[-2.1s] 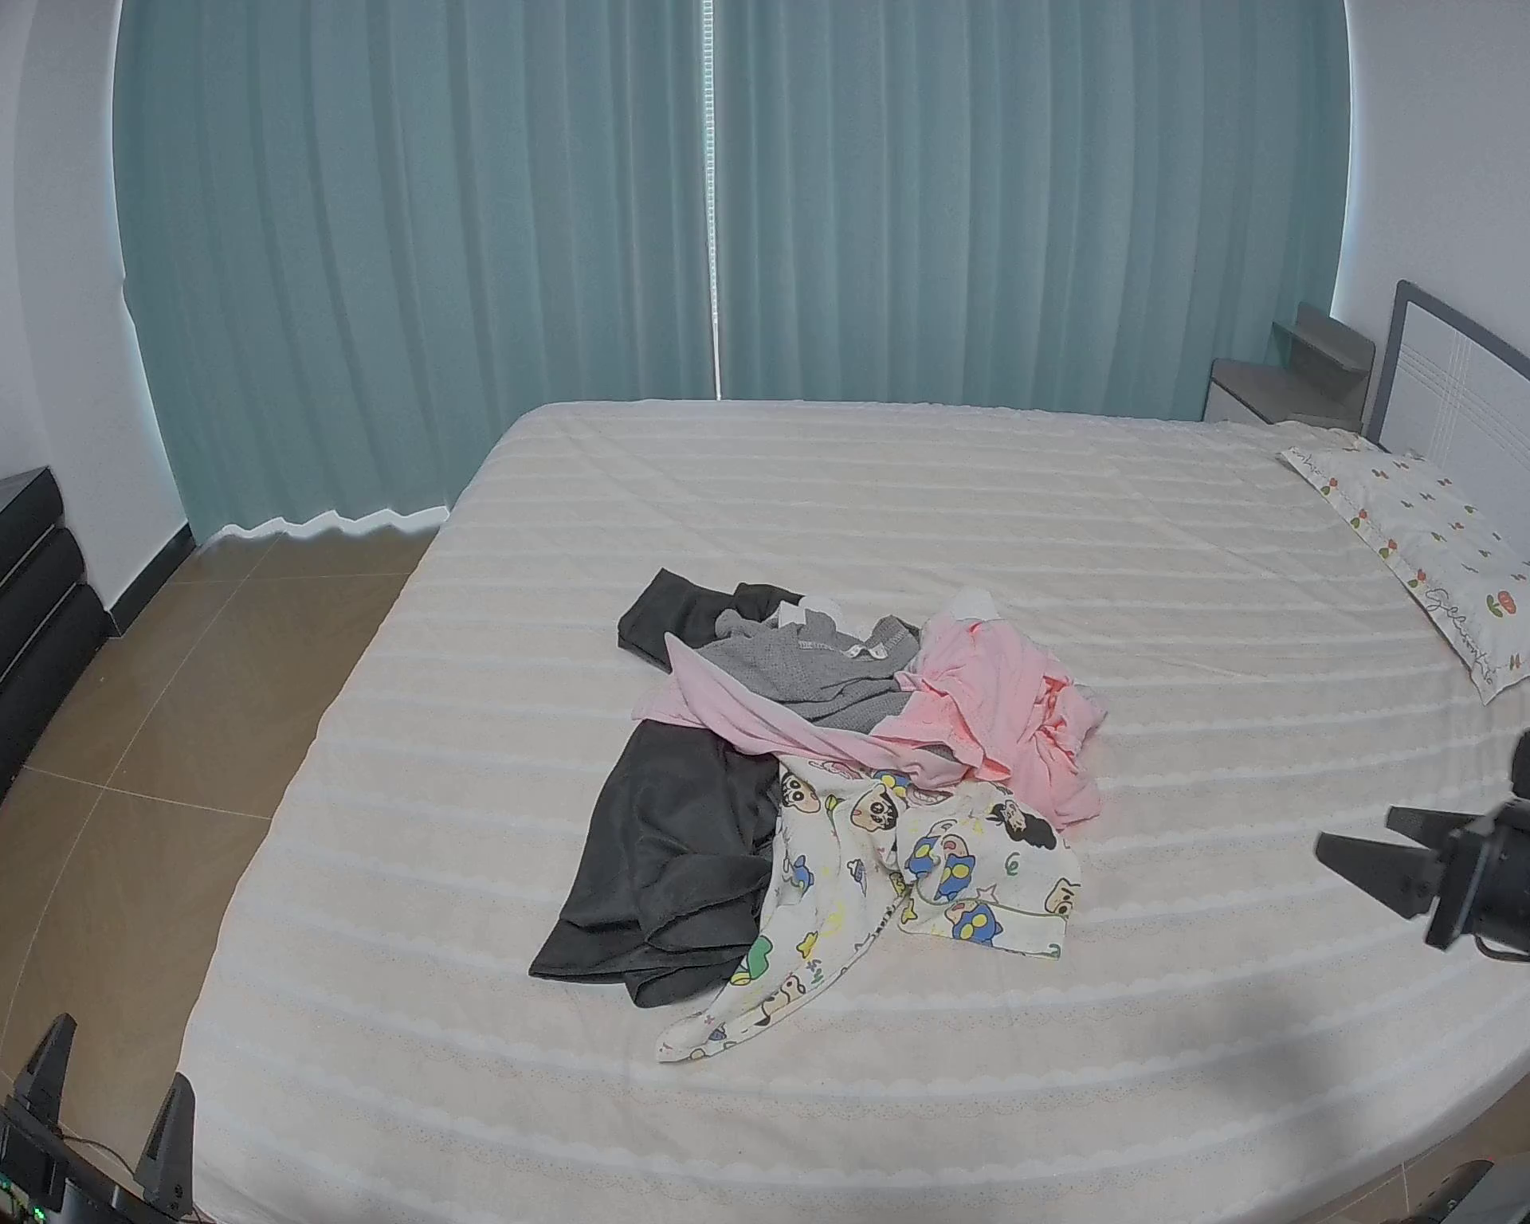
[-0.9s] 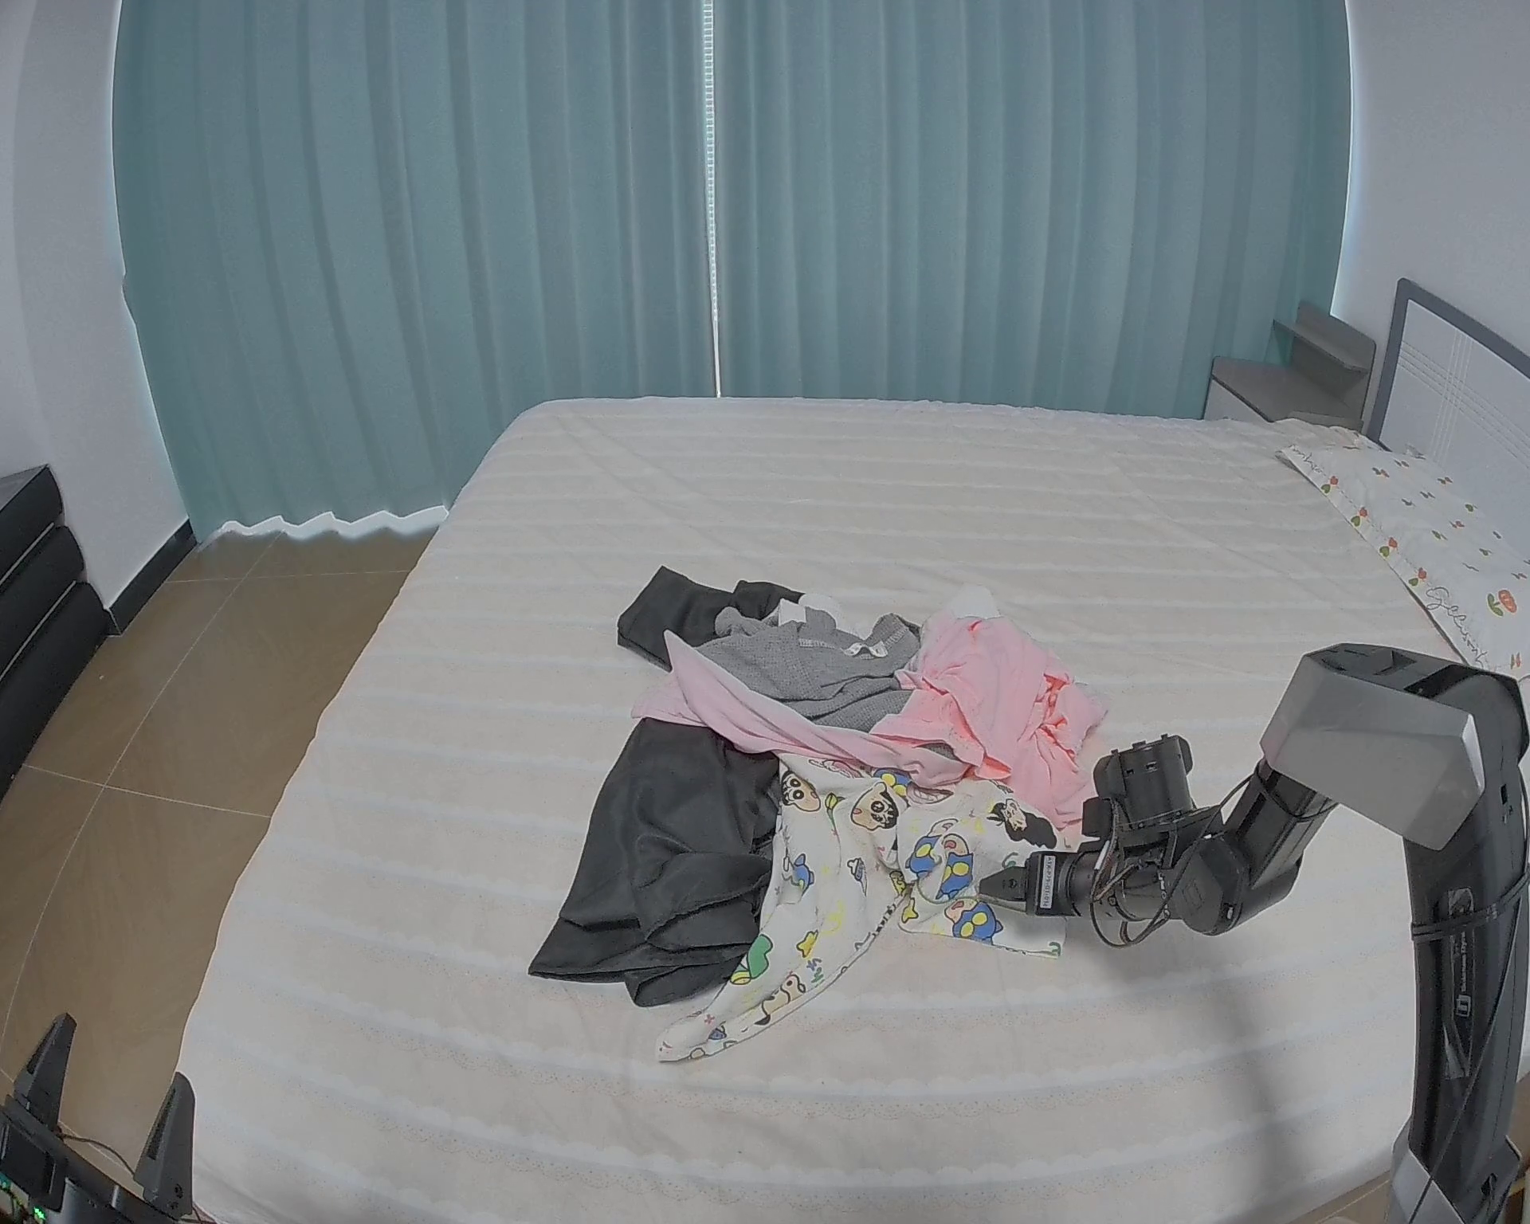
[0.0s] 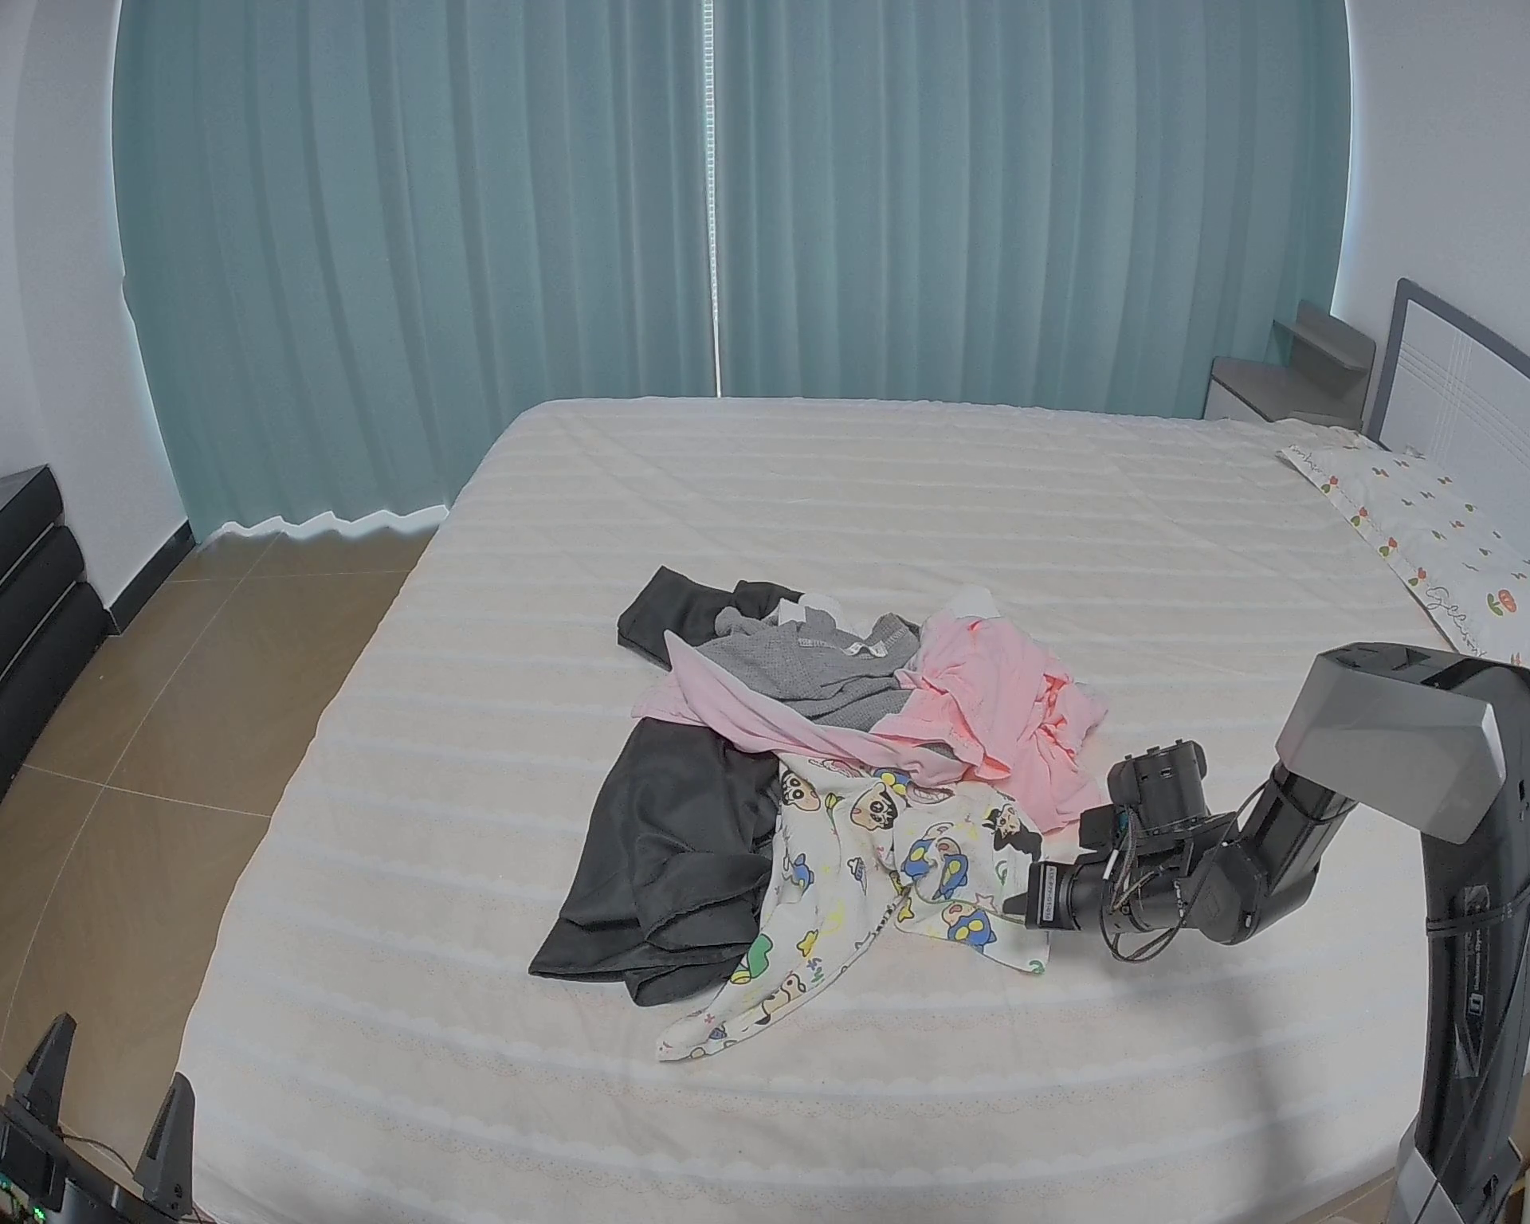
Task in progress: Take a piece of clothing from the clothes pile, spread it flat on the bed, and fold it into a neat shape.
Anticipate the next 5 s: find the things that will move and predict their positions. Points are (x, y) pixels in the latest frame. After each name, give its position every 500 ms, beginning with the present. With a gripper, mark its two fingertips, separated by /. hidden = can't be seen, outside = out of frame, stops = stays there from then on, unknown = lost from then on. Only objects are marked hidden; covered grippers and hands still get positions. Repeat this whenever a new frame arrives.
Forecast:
cartoon-print pajama shirt: (870, 882) (877, 875) (895, 864) (917, 836) (938, 808) (966, 768) (986, 723) (996, 712) (1006, 705) (1026, 728) (1050, 763)
robot's left gripper: (73, 1019)/(181, 1077) (73, 1019)/(181, 1077) (75, 1015)/(184, 1080) (38, 838)/(118, 947) (377, 841)/(478, 954) (656, 846)/(777, 932) (768, 909)/(883, 973) (773, 948)/(884, 993) (798, 949)/(910, 986) (813, 956)/(925, 992) (829, 1000)/(835, 1001)
robot's right gripper: (1007, 903)/(1009, 903) (1034, 858)/(1036, 859) (1069, 823)/(1071, 823) (1109, 706)/(1109, 706) (1126, 564)/(1124, 565) (1100, 459)/(1098, 461) (1099, 381)/(1098, 384) (1121, 371)/(1119, 374) (1119, 367)/(1117, 370) (1103, 326)/(1101, 330) (1123, 354)/(1122, 357)

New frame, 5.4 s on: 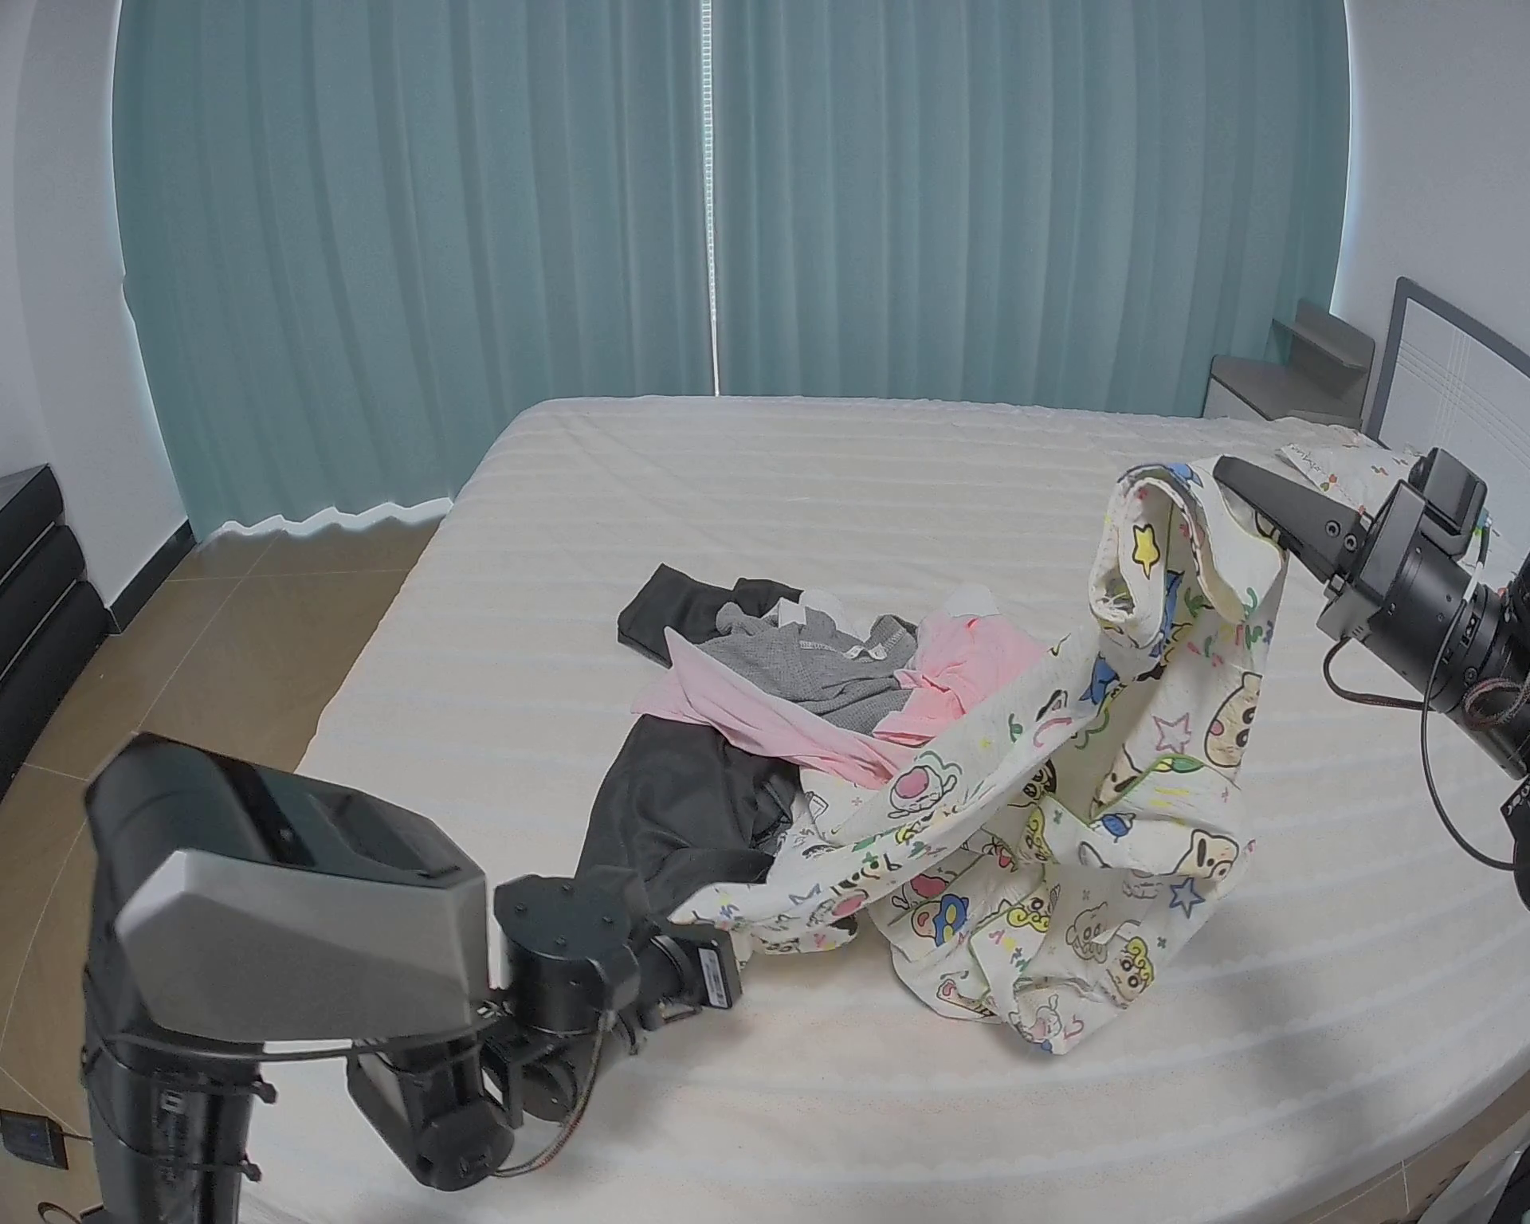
cartoon-print pajama shirt: (1071, 794) (985, 714) (930, 564) (920, 639) (919, 710) (912, 733) (905, 751) (913, 767) (922, 776) (933, 773) (943, 772)
robot's left gripper: (690, 870)/(697, 870) (537, 574)/(544, 573) (425, 313)/(432, 308) (431, 468)/(439, 465) (447, 584)/(454, 581) (429, 573)/(435, 569) (430, 586)/(436, 581) (442, 595)/(449, 592) (501, 565)/(508, 561) (512, 576)/(519, 572) (512, 591)/(519, 587)
robot's right gripper: (1232, 475)/(1232, 478) (1286, 412)/(1287, 415) (1376, 217)/(1375, 220) (1372, 285)/(1372, 288) (1348, 407)/(1348, 410) (1358, 420)/(1357, 423) (1375, 430)/(1374, 433) (1366, 449)/(1366, 452) (1371, 450)/(1371, 453) (1387, 431)/(1387, 434) (1390, 430)/(1390, 433)

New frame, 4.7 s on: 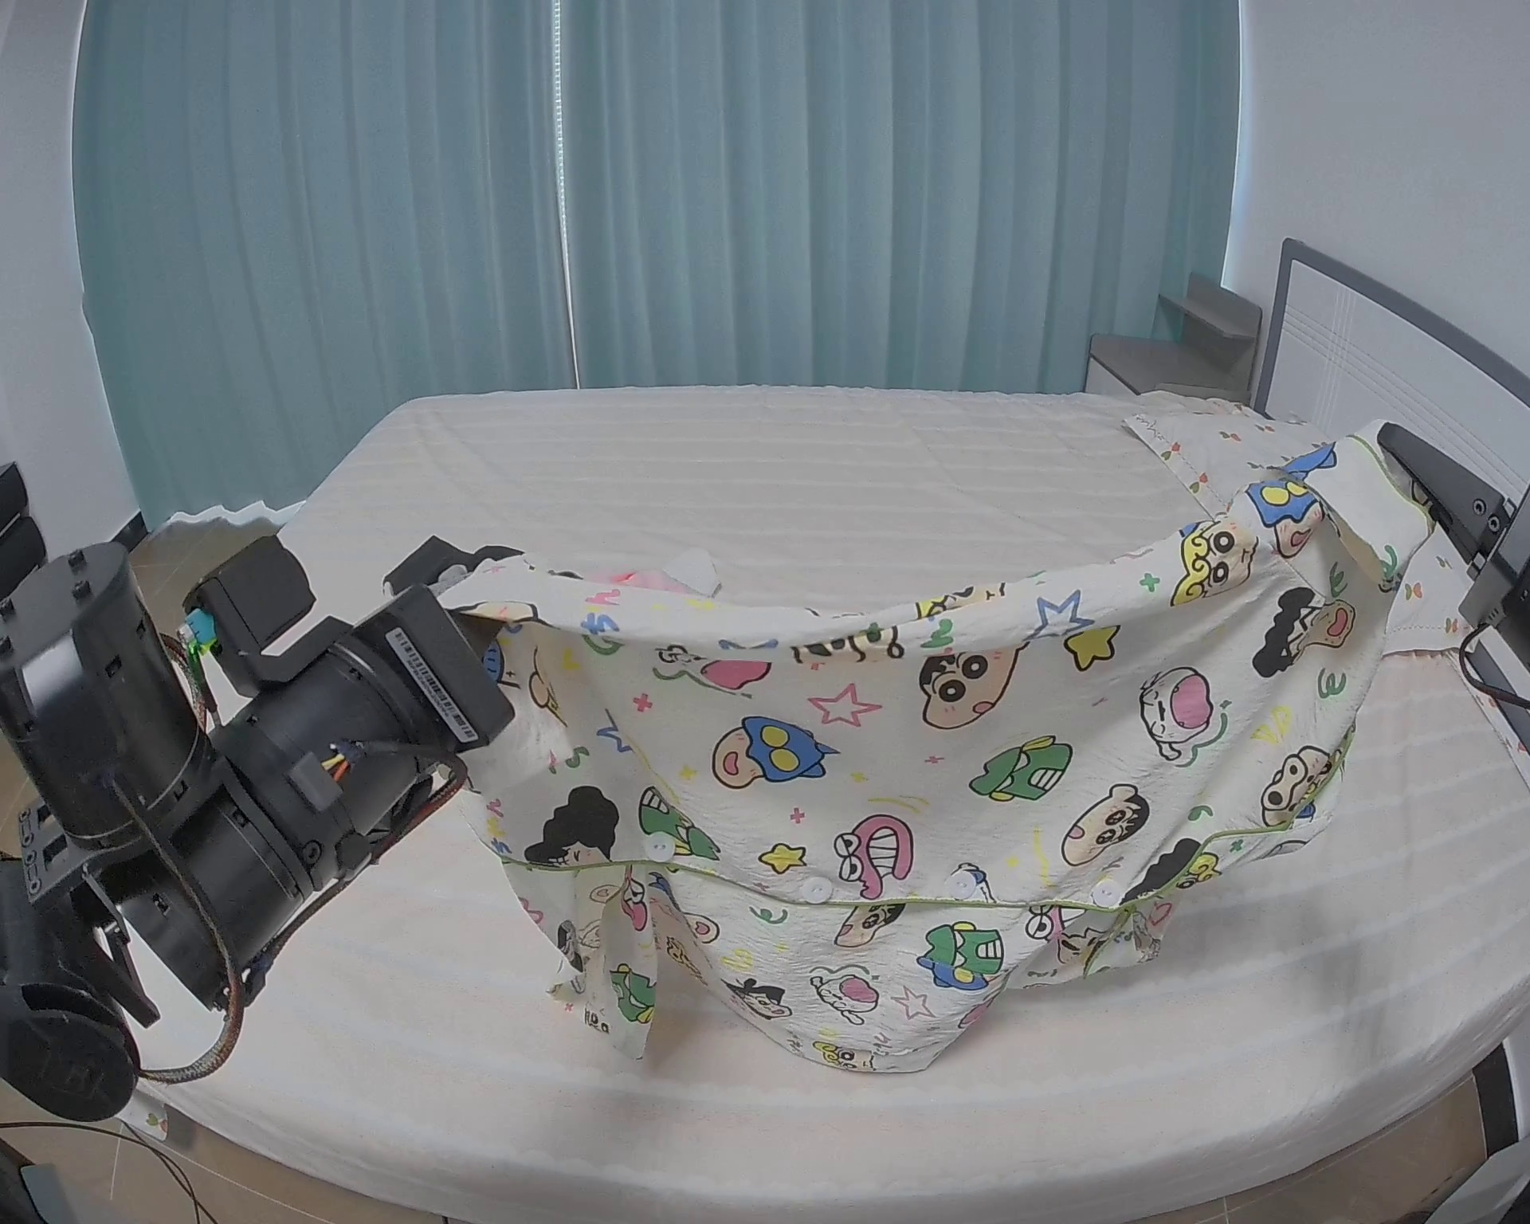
cartoon-print pajama shirt: (937, 772) (947, 772) (944, 772) (944, 810) (944, 847) (944, 885) (934, 872) (932, 905) (928, 937) (912, 962) (897, 980)
robot's left gripper: (514, 578)/(521, 575) (510, 596)/(517, 593) (472, 607)/(479, 604) (363, 611)/(369, 609) (282, 618)/(287, 616) (370, 758)/(377, 758) (455, 700)/(462, 698) (558, 667)/(565, 665) (639, 694)/(645, 693) (664, 717)/(669, 716) (589, 736)/(677, 712)
robot's right gripper: (1389, 429)/(1389, 432) (1396, 426)/(1395, 428) (1436, 443)/(1435, 445) outside outside (1500, 528)/(1498, 529) (1422, 571)/(1422, 573) (1345, 556)/(1346, 557) (1250, 614)/(1252, 615) (1174, 659)/(1175, 661) (1121, 666)/(1168, 714)

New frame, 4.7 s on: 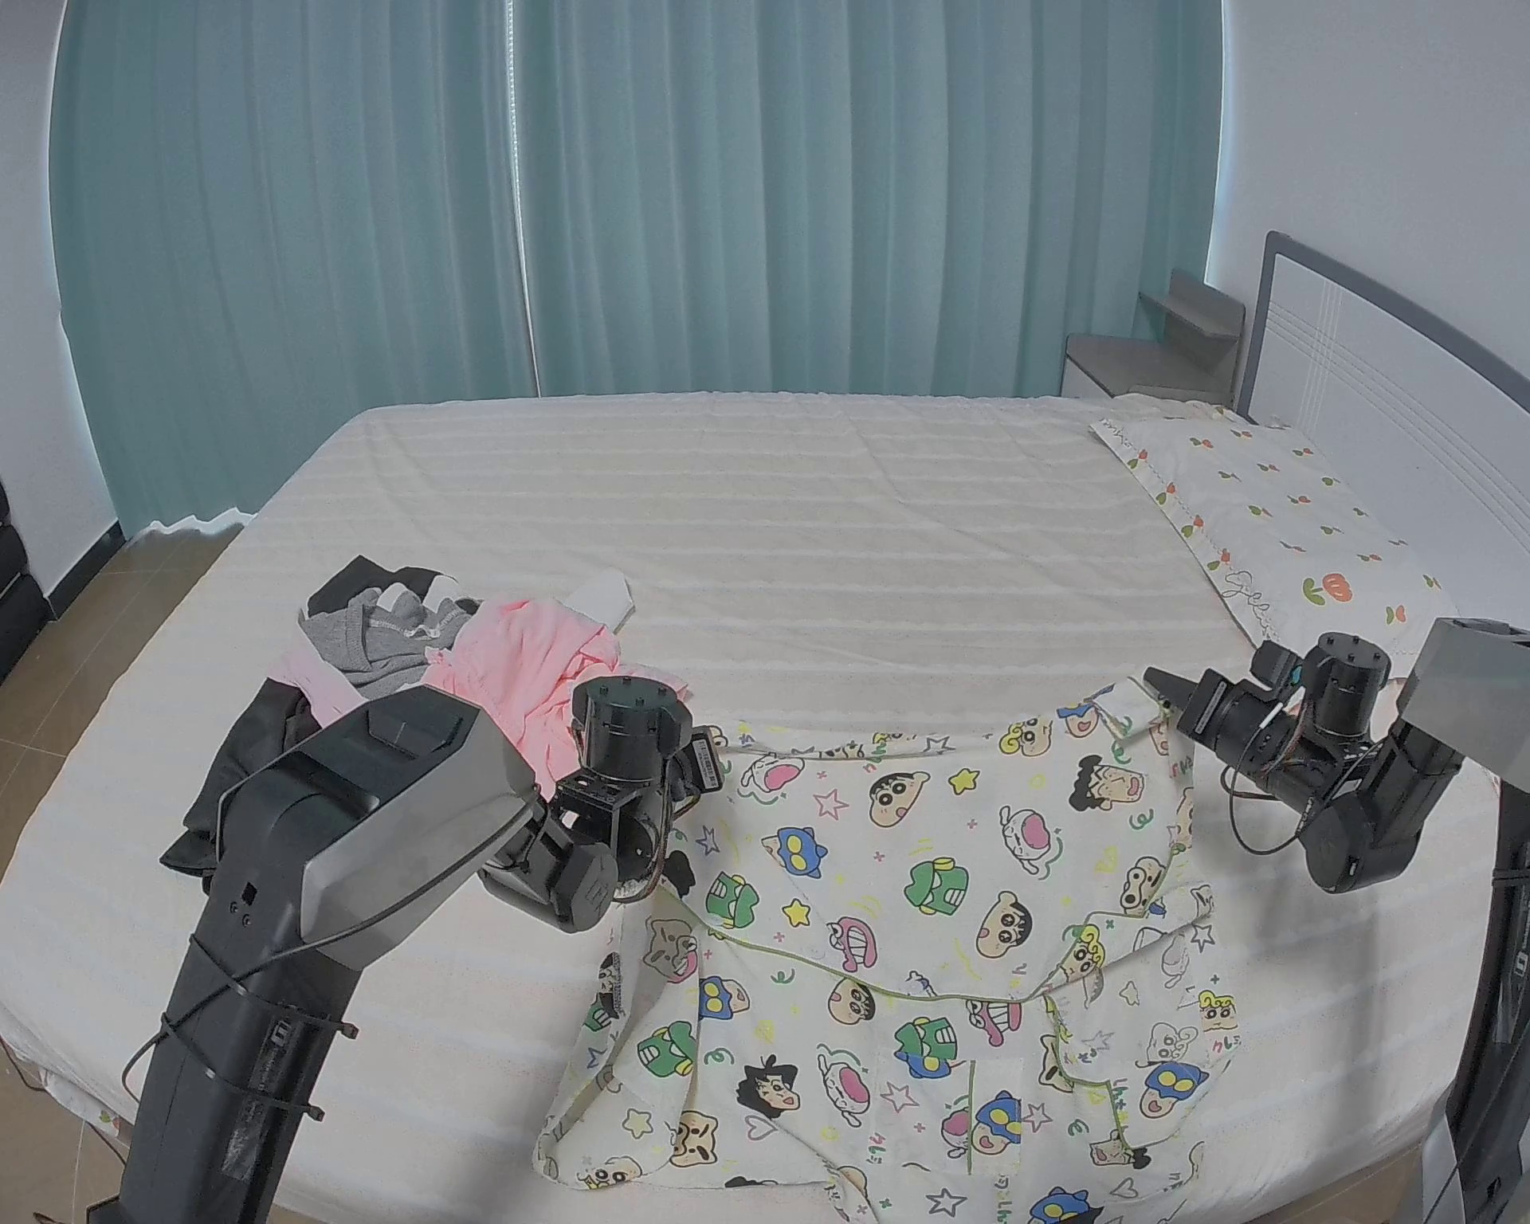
cartoon-print pajama shirt: (906, 973) (892, 985) (880, 985) (880, 985) (880, 985) (883, 984) (891, 983) (898, 981) (914, 976) (935, 970) (949, 968)
robot's left gripper: (659, 734)/(666, 733) (560, 733)/(651, 706) (507, 716)/(595, 684) (487, 727)/(573, 679) (497, 843)/(571, 774) (529, 890)/(584, 806) (533, 905)/(590, 823) (534, 913)/(592, 832) (547, 929)/(609, 851) (576, 966)/(646, 895) (594, 990)/(669, 924)
robot's right gripper: (1146, 677)/(1157, 685) (1126, 668)/(1168, 727) (1145, 682)/(1184, 747) (1173, 777)/(1220, 825) (1172, 903)/(1230, 910) (1160, 990)/(1217, 975) (1181, 971)/(1189, 969) (1233, 932)/(1236, 931) (1275, 893)/(1277, 893) (1290, 873)/(1293, 873) (1299, 865)/(1310, 867)

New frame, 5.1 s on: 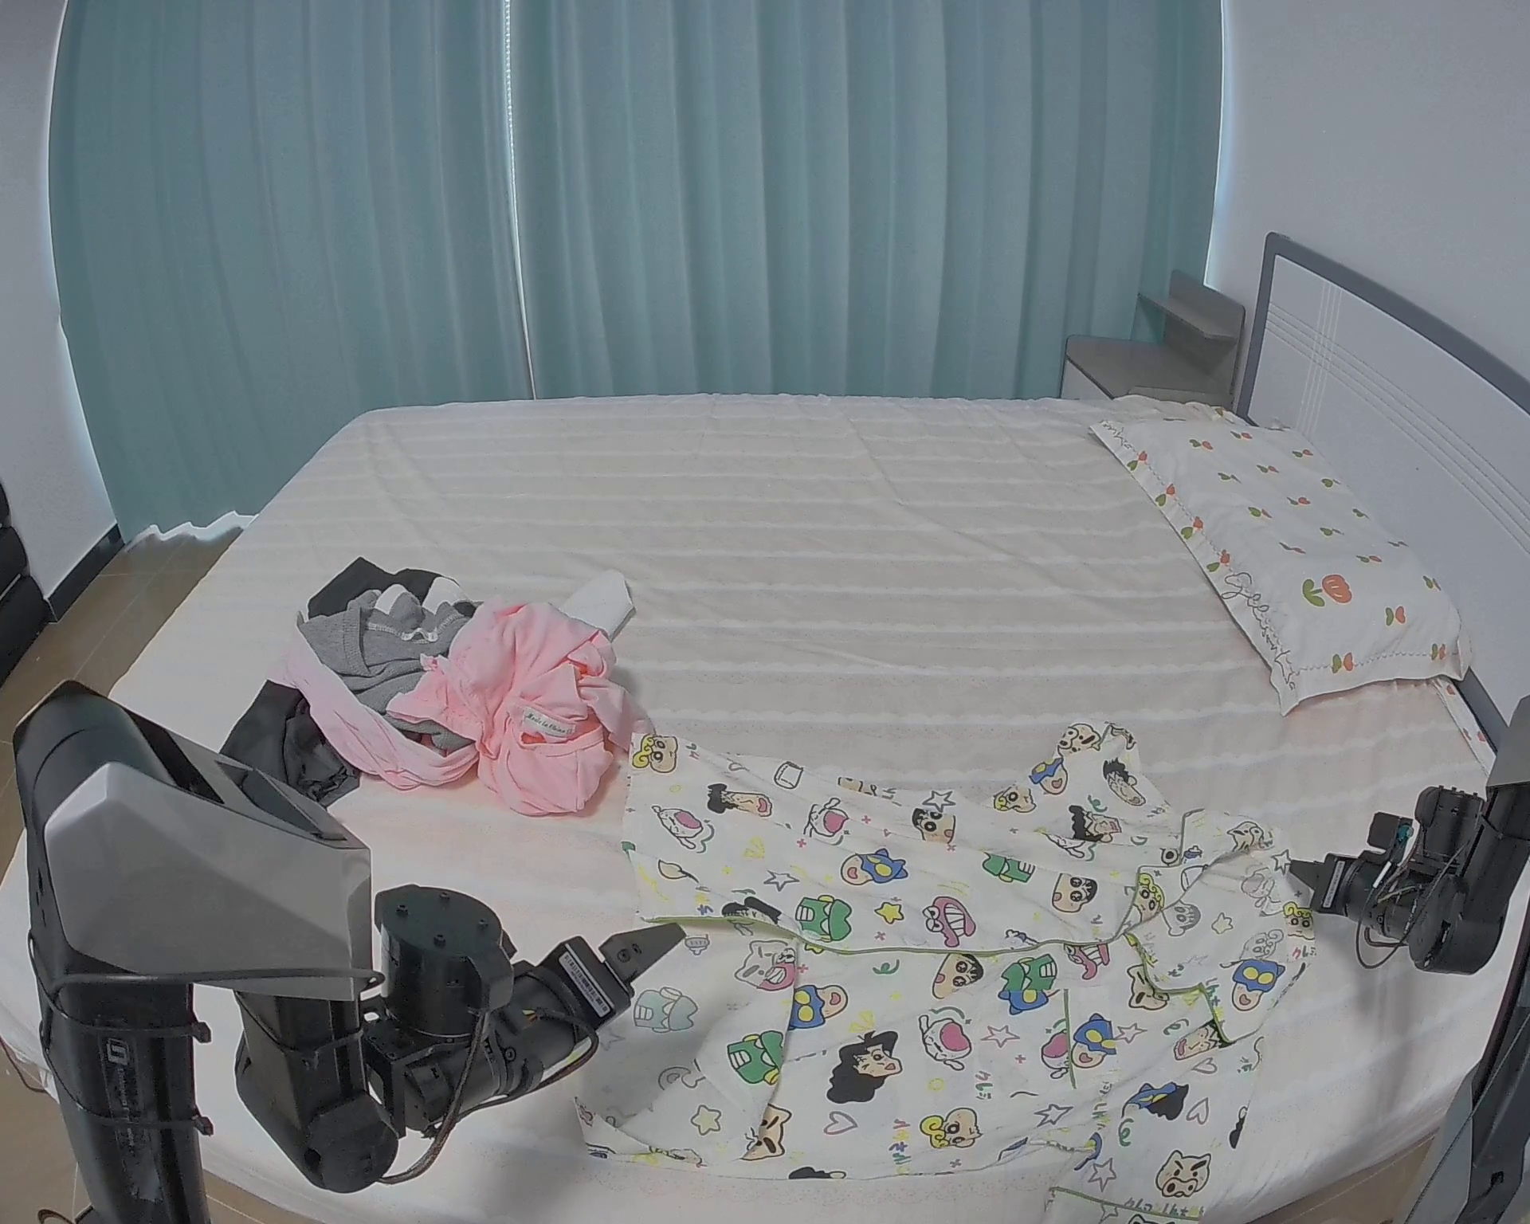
robot's left gripper: (597, 1004)/(675, 942) (603, 1108)/(700, 1101) (660, 1055)/(755, 1049) (706, 1063)/(808, 1063) (741, 1055)/(772, 1054) (695, 1023)/(700, 1023) (645, 930)/(650, 930) (629, 907)/(634, 907) (588, 914)/(653, 911) (512, 958)/(599, 937) (532, 1012)/(612, 970)
robot's right gripper: (1288, 865)/(1318, 869) (1263, 873)/(1322, 879) (1258, 873)/(1317, 877) (1252, 879)/(1311, 882) (1250, 881)/(1309, 884) (1248, 883)/(1308, 887) (1246, 886)/(1306, 890) (1246, 887)/(1306, 890) (1246, 887)/(1306, 890) (1271, 863)/(1330, 868) (1262, 867)/(1320, 879)

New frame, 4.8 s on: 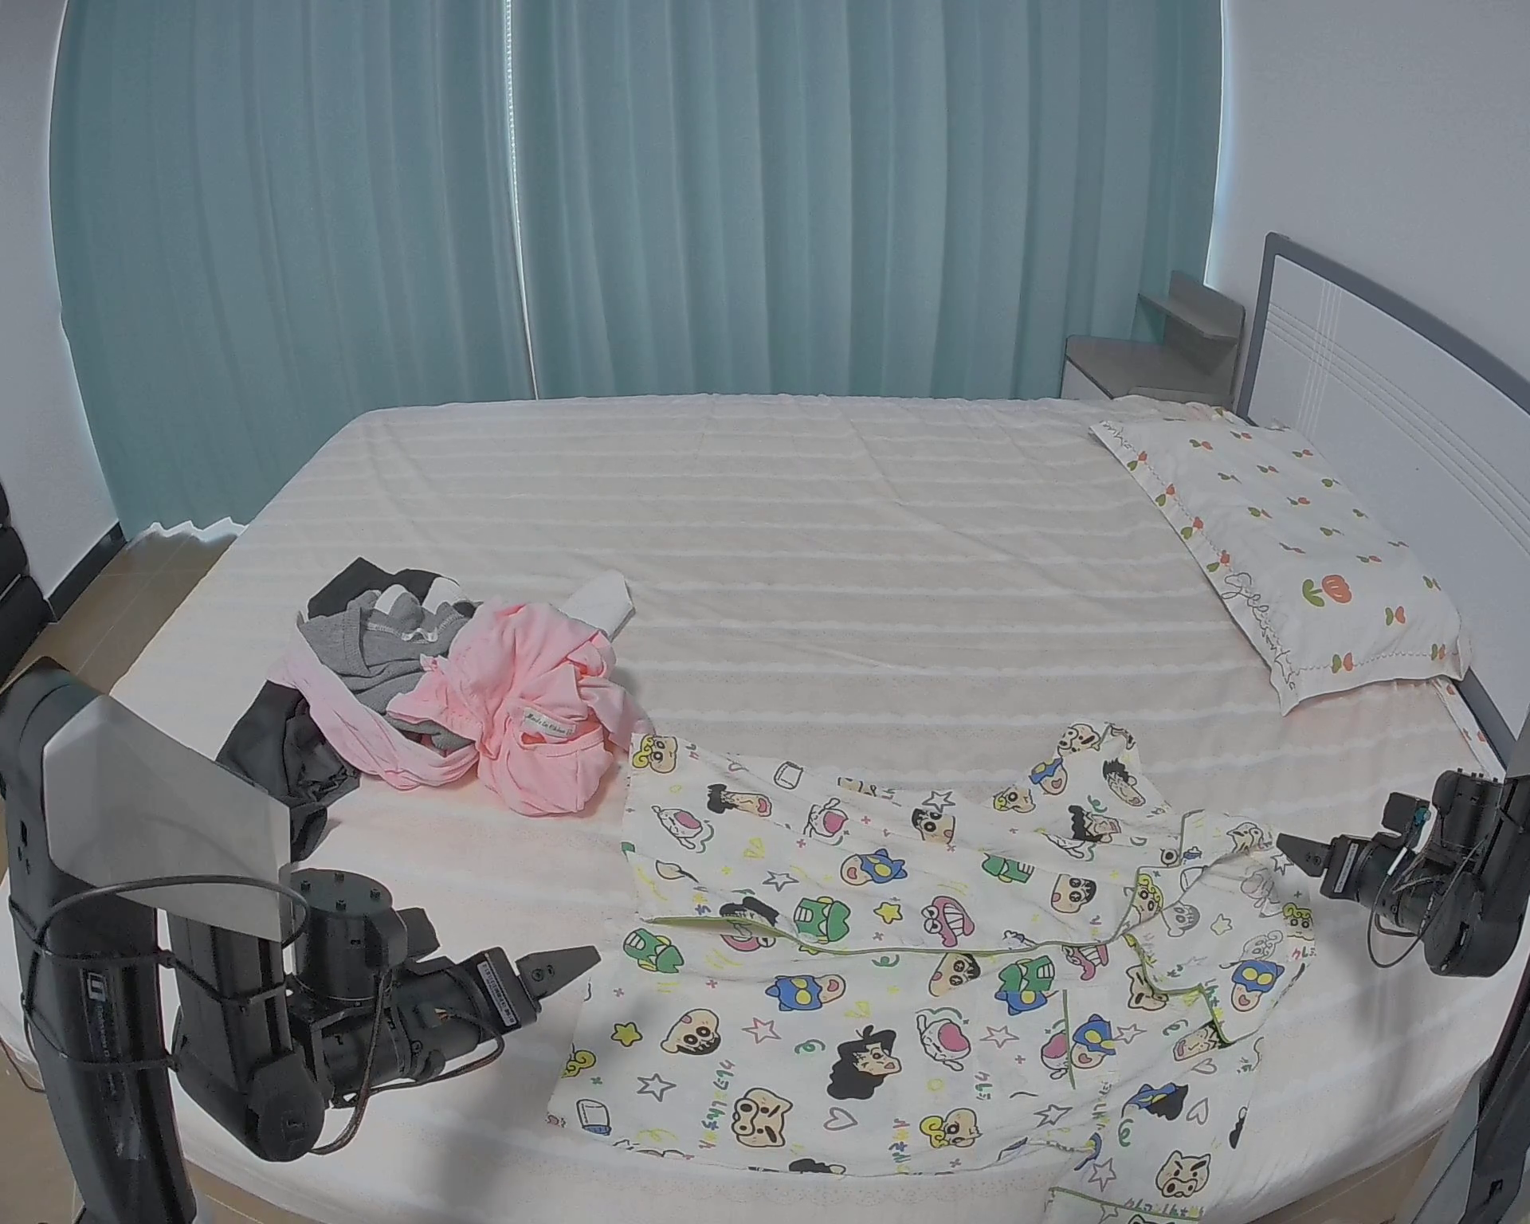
cartoon-print pajama shirt: (940, 971) (933, 917) (927, 871) (927, 853) stops
robot's left gripper: (514, 995)/(594, 956) (539, 1060)/(624, 1020) (541, 1050)/(630, 1005) (577, 993)/(660, 940) (576, 982)/(664, 935) (589, 971)/(646, 943) (581, 991)/(585, 989) (569, 1000)/(572, 998) (572, 992)/(575, 991) stops
robot's right gripper: (1275, 838)/(1335, 846) (1243, 913)/(1295, 928) (1211, 967)/(1268, 974) (1196, 990)/(1256, 988) (1195, 993)/(1254, 990) (1194, 994)/(1254, 991) (1193, 996)/(1253, 993) (1189, 1027)/(1252, 1015) (1139, 1089)/(1208, 1061) (1102, 1094)/(1177, 1069) (1126, 1080)/(1157, 1072)

